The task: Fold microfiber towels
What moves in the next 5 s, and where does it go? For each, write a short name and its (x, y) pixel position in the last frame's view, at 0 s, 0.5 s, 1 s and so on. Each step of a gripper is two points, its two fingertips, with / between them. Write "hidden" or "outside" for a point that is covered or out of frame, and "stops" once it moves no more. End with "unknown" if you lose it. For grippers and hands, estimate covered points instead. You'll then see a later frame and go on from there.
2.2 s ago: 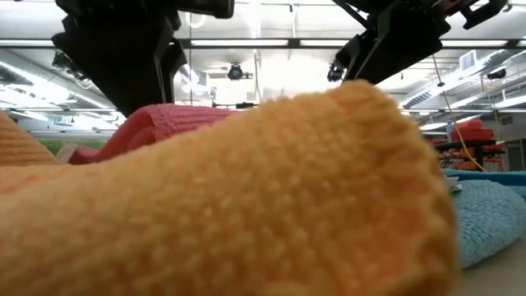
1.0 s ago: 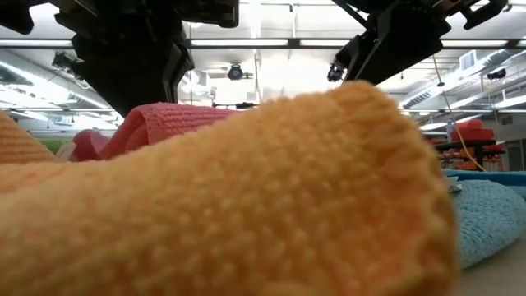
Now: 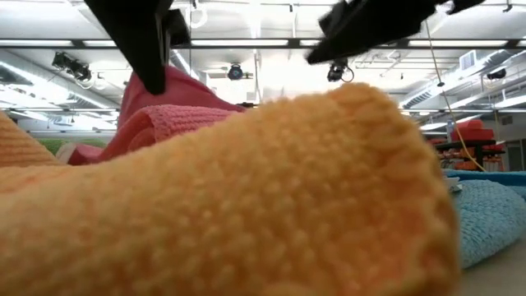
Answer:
pink microfiber towel: (199, 129) (208, 124) (217, 119) (222, 117) (223, 116) (223, 115) (220, 113) (218, 111) (205, 112) (155, 110) (126, 110)
robot's left gripper: (158, 93)/(157, 93) (188, 85)/(187, 84) (219, 70)/(219, 68) (233, 68)/(233, 65) (226, 79)/(225, 68) (229, 90)/(224, 68) (227, 87)/(221, 65) (224, 82)/(223, 75) (208, 92)/(208, 92) (40, 73)/(32, 68) outside
robot's right gripper: (318, 53)/(306, 59) (260, 67)/(254, 69) (250, 65)/(245, 62) (247, 64)/(245, 63) (246, 64)/(246, 64) (245, 57)/(245, 57) (235, 47)/(235, 47) (236, 52)/(236, 52) (250, 65)/(247, 65) (296, 109)/(284, 108) (327, 121)/(304, 115)

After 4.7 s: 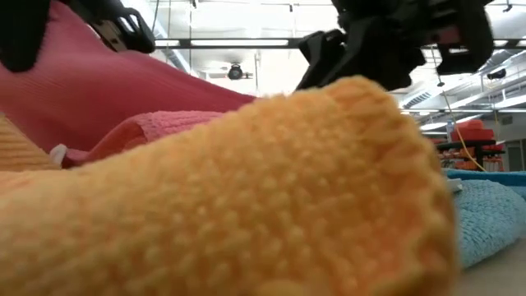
pink microfiber towel: (131, 109) (124, 111) (123, 111) (123, 111) (123, 111) (131, 107) (130, 105) (125, 107) (139, 111) (138, 118) (136, 126)
robot's left gripper: (9, 70)/(3, 67) outside outside outside outside outside outside outside outside outside outside
robot's right gripper: (307, 108)/(291, 106) (321, 123)/(302, 115) (327, 111)/(313, 121) (347, 170)/(329, 173) (314, 150)/(307, 148) (274, 83)/(274, 82) (268, 101)/(267, 100) (302, 95)/(301, 94) (325, 95)/(324, 93) (338, 113)/(335, 112) (385, 127)/(341, 109)

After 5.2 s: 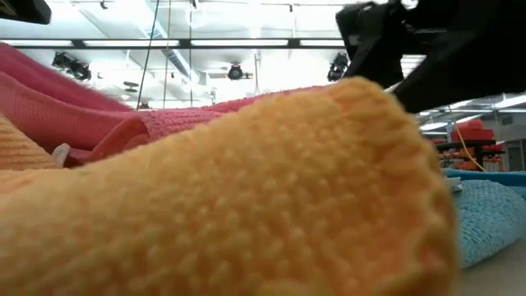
pink microfiber towel: (136, 129) (136, 129) (136, 129) (136, 129) (136, 127) (136, 123) (136, 116) (129, 109) (123, 117) (141, 105) (140, 118)
robot's right gripper: (374, 112)/(333, 104) (370, 73)/(336, 113) (335, 56)/(312, 99) (325, 91)/(324, 93) (337, 76)/(336, 79) (363, 73)/(349, 92) (338, 90)/(337, 91) (252, 43)/(252, 43) (275, 91)/(275, 91) (337, 94)/(337, 94) (337, 107)/(334, 106)

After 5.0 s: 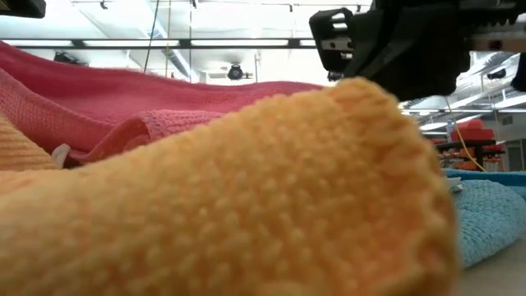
pink microfiber towel: (140, 118) (139, 120) (139, 122) (140, 120) (142, 114) (149, 105) (183, 95) (233, 113) (247, 138) (251, 146) hidden
robot's left gripper: outside outside outside outside outside outside (110, 28)/(109, 27) (184, 74)/(183, 75) (206, 121)/(206, 121) (206, 128)/(206, 129) (184, 148)/(182, 149)
robot's right gripper: (337, 107)/(334, 106) (337, 132)/(319, 126) (309, 126)/(293, 107) (304, 157)/(290, 131) (304, 136)/(299, 127) (306, 63)/(302, 59) (324, 54)/(320, 52) (331, 83)/(329, 81) (323, 108)/(321, 106) (321, 125)/(319, 123) (330, 141)/(327, 138)

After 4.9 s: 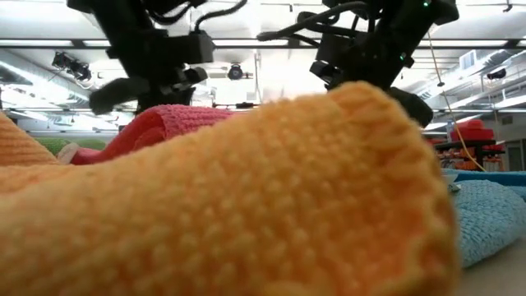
robot's left gripper: (192, 146)/(190, 147) (162, 161)/(160, 162) (147, 171)/(144, 173) (135, 176)/(131, 178) (148, 171)/(134, 175) (183, 132)/(171, 135) (164, 190)/(156, 196) (143, 191)/(131, 198) (143, 152)/(131, 157) (142, 149)/(108, 161) (141, 162)/(105, 178)
robot's right gripper: (329, 143)/(325, 141) (337, 146)/(333, 143) (351, 153)/(340, 147) (368, 130)/(352, 126) (269, 118)/(261, 121) (272, 178)/(262, 179) (273, 165)/(264, 166) (299, 197)/(289, 196) (291, 174)/(282, 174) (289, 162)/(282, 162) (288, 161)/(281, 162)

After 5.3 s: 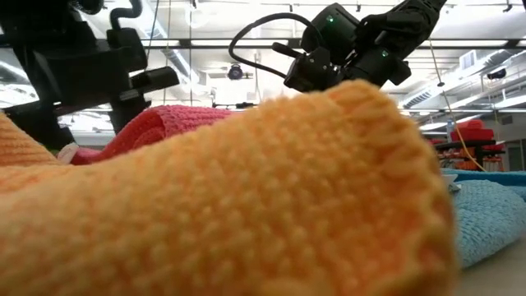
robot's left gripper: (137, 173)/(104, 189) (137, 168)/(120, 178) (139, 168)/(138, 169) (161, 148)/(161, 148) (195, 142)/(195, 142) (222, 143)/(221, 143) (246, 147)/(246, 147) (264, 169)/(263, 169) (278, 178)/(268, 186) (252, 132)/(239, 143) (247, 153)/(242, 157)
robot's right gripper: (288, 161)/(281, 162) (287, 160)/(280, 161) (283, 153)/(276, 154) (261, 152)/(255, 153) (289, 152)/(283, 152) (338, 129)/(332, 129) (348, 121)/(342, 122) (347, 118)/(340, 120) (345, 119)/(338, 121) (341, 114)/(335, 117) (324, 87)/(317, 93)

